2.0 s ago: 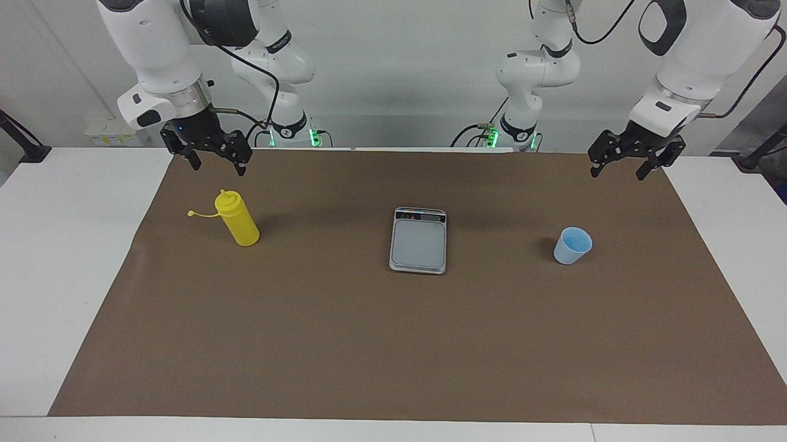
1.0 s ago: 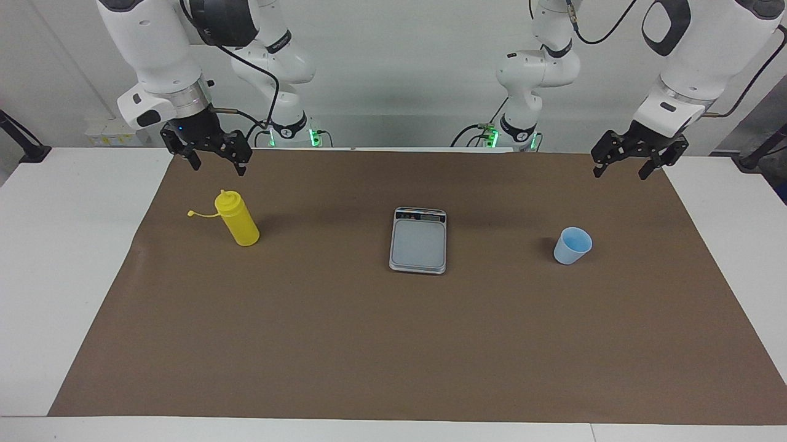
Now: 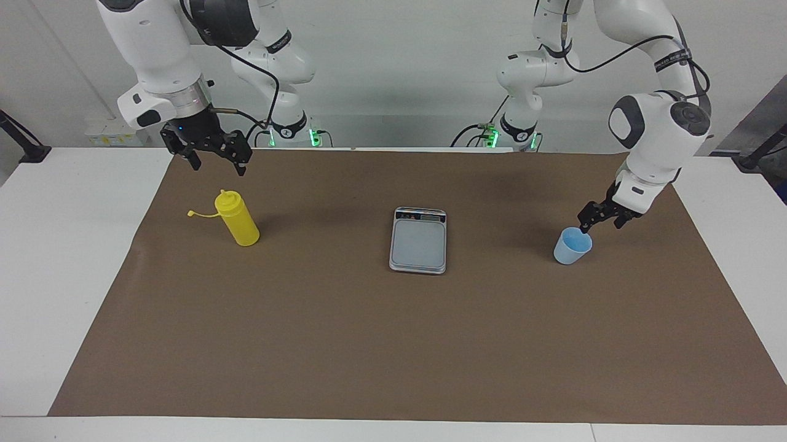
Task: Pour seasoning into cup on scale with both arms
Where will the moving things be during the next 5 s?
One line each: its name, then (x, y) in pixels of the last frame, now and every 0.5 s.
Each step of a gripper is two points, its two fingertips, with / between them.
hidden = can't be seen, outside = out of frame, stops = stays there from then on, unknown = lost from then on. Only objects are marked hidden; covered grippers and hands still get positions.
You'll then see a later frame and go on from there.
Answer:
blue cup: (572, 246) (572, 246) (572, 246) (570, 244) (565, 230) (484, 215) (442, 222) (424, 228) stops
robot's left gripper: (586, 231)/(618, 226) (577, 237)/(607, 231) (574, 242)/(594, 238) (580, 244)/(582, 244) (584, 230)/(586, 230) (501, 216)/(502, 216) (455, 224)/(456, 224) (436, 230)/(438, 230) (433, 234)/(435, 234) (429, 236)/(437, 236) (440, 235)/(475, 233)

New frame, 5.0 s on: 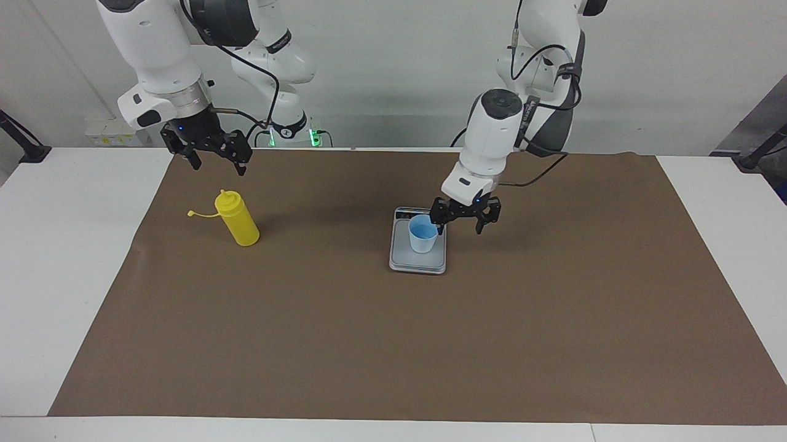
yellow squeeze bottle: (237, 219) (237, 219) (237, 219) (237, 219) (237, 219) (237, 219) (240, 220) (255, 230) (287, 235) (328, 237) (360, 231)
robot's left gripper: (442, 234)/(477, 233) (501, 214)/(540, 214) (571, 195)/(613, 196) (601, 180)/(646, 183) (617, 175)/(663, 179) (611, 174)/(654, 177) (607, 174)/(650, 177) (604, 173)/(647, 176) stops
robot's right gripper: (199, 166)/(241, 172) (184, 165)/(224, 173) (163, 176)/(183, 196) (165, 195)/(165, 222) (194, 208)/(189, 236) (228, 209)/(223, 235) (249, 215)/(246, 237) (261, 225)/(258, 245) (290, 232)/(285, 253) (330, 234)/(331, 254) (353, 230)/(362, 246)

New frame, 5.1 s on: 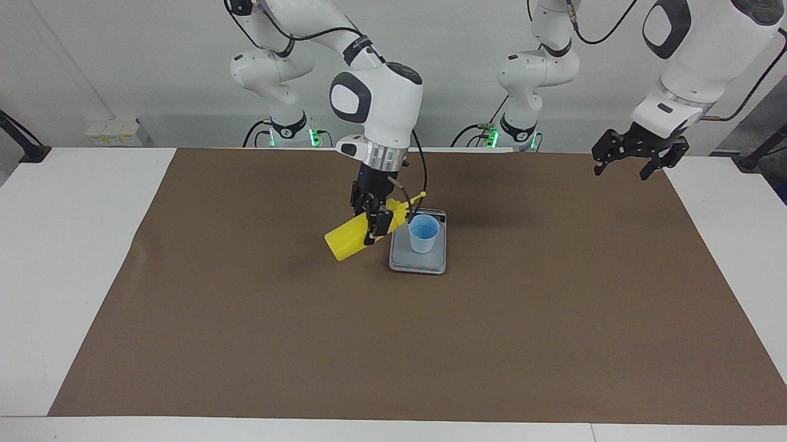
yellow squeeze bottle: (365, 230) (376, 246) (379, 253) (401, 244) (403, 243) (413, 232) (413, 231) (396, 225) (370, 220) (342, 221) (312, 223)
robot's right gripper: (357, 230)/(368, 245) (368, 246)/(386, 257) (368, 255)/(389, 264) (392, 246)/(417, 252) (391, 249)/(418, 253) (401, 239)/(428, 242) (402, 237)/(430, 240) (385, 229)/(410, 234) (361, 222)/(378, 232) (343, 218)/(349, 233) (318, 222)/(316, 242)

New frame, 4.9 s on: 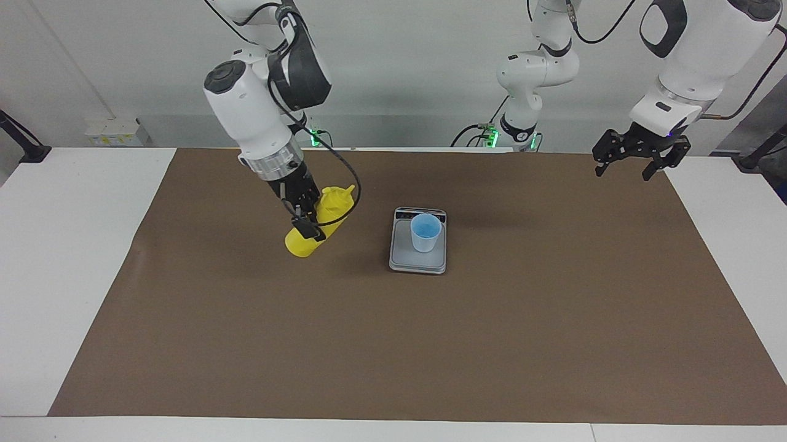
yellow squeeze bottle: (318, 221) (291, 230) (256, 238) (253, 241) (252, 241) (251, 245) (247, 249) (242, 251) stops
robot's right gripper: (323, 220)/(323, 239) (297, 226)/(291, 247) (268, 234)/(258, 255) (264, 236)/(257, 256) (263, 236)/(256, 256) (256, 231)/(248, 255) (248, 224)/(237, 253) (217, 208)/(217, 233) (208, 196)/(232, 210) (205, 188)/(243, 199) (204, 177)/(244, 188)

